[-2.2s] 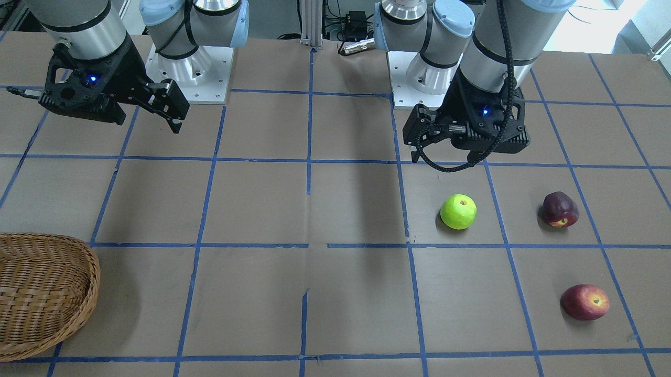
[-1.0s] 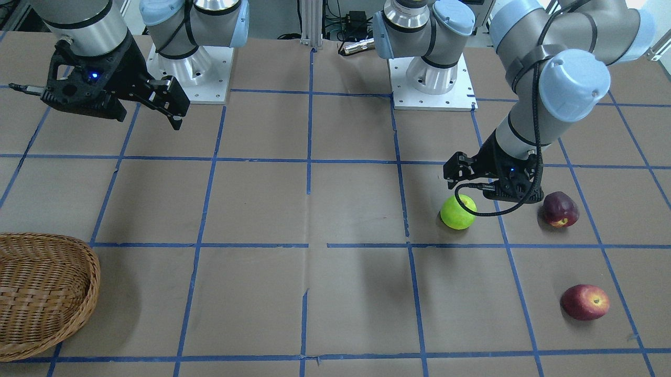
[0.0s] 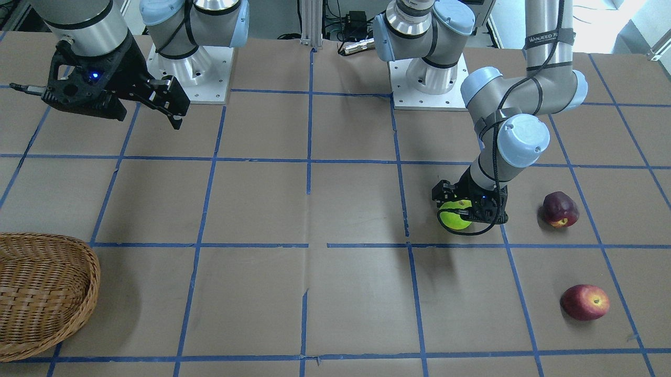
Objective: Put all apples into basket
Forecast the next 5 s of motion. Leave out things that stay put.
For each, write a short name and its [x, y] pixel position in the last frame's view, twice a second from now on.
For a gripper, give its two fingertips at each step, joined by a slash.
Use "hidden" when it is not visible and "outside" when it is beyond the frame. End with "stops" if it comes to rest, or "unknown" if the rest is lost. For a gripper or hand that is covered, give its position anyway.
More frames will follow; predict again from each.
green apple: [458, 212] [441, 217] [424, 223] [360, 229] [318, 233] [314, 237] [310, 241] stops
robot's left gripper: [472, 209]/[438, 205] [470, 214]/[440, 211] [445, 218]/[413, 220] [365, 221]/[332, 225] [330, 229]/[297, 233] [332, 232]/[294, 236] [394, 215]/[352, 215] [512, 199]/[466, 194] [583, 196]/[539, 187] [599, 209]/[560, 199] [577, 215]/[541, 205]
robot's right gripper: [178, 126]/[127, 118] [178, 126]/[127, 118] [178, 127]/[127, 118] [178, 127]/[127, 119] [179, 131]/[129, 123] [183, 147]/[133, 139] [204, 172]/[155, 167] [274, 219]/[230, 212] [308, 237]/[269, 228] [315, 246]/[277, 237] [323, 248]/[286, 240]

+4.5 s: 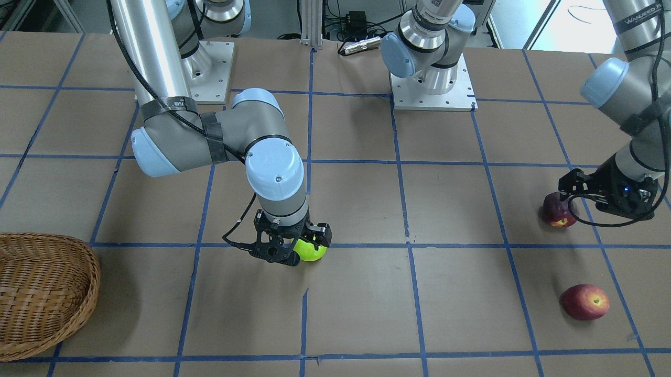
green apple: [309, 242] [309, 243] [309, 243] [297, 245] [243, 249] [140, 259] hidden hidden hidden hidden hidden
dark purple apple: [560, 209] [559, 210] [558, 211] [543, 210] [486, 206] [403, 218] [352, 227] [326, 233] [302, 238] [292, 236] [286, 235]
robot's left gripper: [600, 209]/[560, 199] [577, 215]/[542, 205] [567, 219]/[536, 210] [557, 214]/[529, 207] [497, 207]/[468, 204] [392, 218]/[362, 222] [329, 233]/[298, 240] [330, 232]/[292, 240] [394, 232]/[351, 238] [518, 248]/[470, 250] [606, 277]/[560, 272]
robot's right gripper: [315, 245]/[277, 236] [323, 248]/[286, 240] [324, 250]/[288, 242] [322, 250]/[289, 243] [265, 261]/[229, 248] [132, 276]/[91, 263] [26, 275]/outside outside outside outside [1, 265]/outside

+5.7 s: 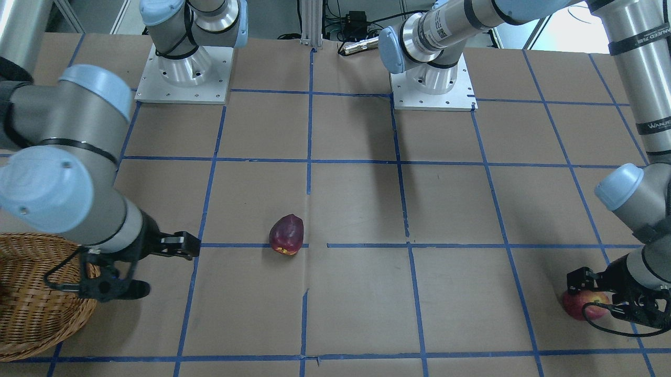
dark purple apple: [286, 235] [286, 235] [288, 234] [289, 234] [278, 234] [212, 238] [145, 241] [71, 262] [2, 287] [5, 290] [8, 293]
red apple: [585, 302] [591, 306] [549, 285] [503, 262] [453, 243] [389, 241] [324, 239] [304, 240] stops
robot's left gripper: [610, 300]/[569, 291] [609, 307]/[572, 298] [598, 297]/[564, 288] [545, 256]/[510, 251] [465, 235]/[431, 234] [398, 222]/[365, 224] [337, 224]/[307, 228] [318, 231]/[287, 237] [336, 212]/[296, 218] [390, 173]/[347, 176] [443, 135]/[397, 135]
robot's right gripper: [185, 255]/[136, 254] [280, 254]/[238, 247] [301, 249]/[262, 243] [302, 249]/[265, 243] [306, 242]/[272, 237] [296, 243]/[264, 238] [187, 250]/[151, 241] [64, 269]/[20, 266] [19, 288]/outside [28, 288]/outside [30, 286]/outside

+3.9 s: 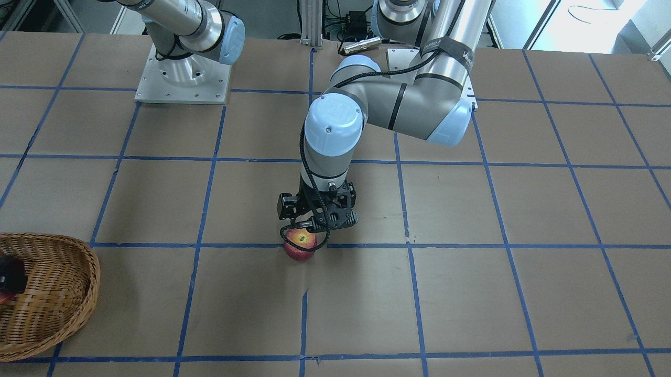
red apple: [300, 242] [300, 242] [300, 242] [300, 242] [300, 242] [300, 242] [300, 242] hidden hidden hidden [283, 245]
robot's left gripper: [333, 215]/[293, 222] [384, 177]/[341, 181] [438, 137]/[392, 137] [463, 132]/[415, 132] [466, 140]/[417, 139] stops
robot's right gripper: [20, 287]/outside [27, 288]/outside [31, 286]/outside [24, 273]/outside [106, 251]/[57, 251] [236, 246]/[192, 239] [308, 257]/[268, 247] [324, 258]/[286, 248] [317, 252]/[281, 242] [317, 250]/[282, 240] [307, 253]/[276, 244]

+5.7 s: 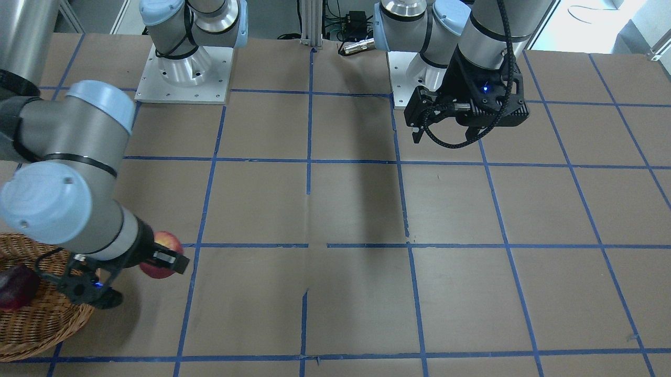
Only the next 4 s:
red apple: [159, 254] [78, 268] [50, 277] [52, 283] [54, 289] stops
robot's right gripper: [160, 266]/[124, 254] [78, 273]/[37, 268] [73, 287]/[35, 281] [74, 292]/[36, 287] [68, 280]/[22, 273] [88, 233]/[33, 228] [167, 167]/[111, 163] [190, 139]/[139, 136] [183, 126]/[134, 123]

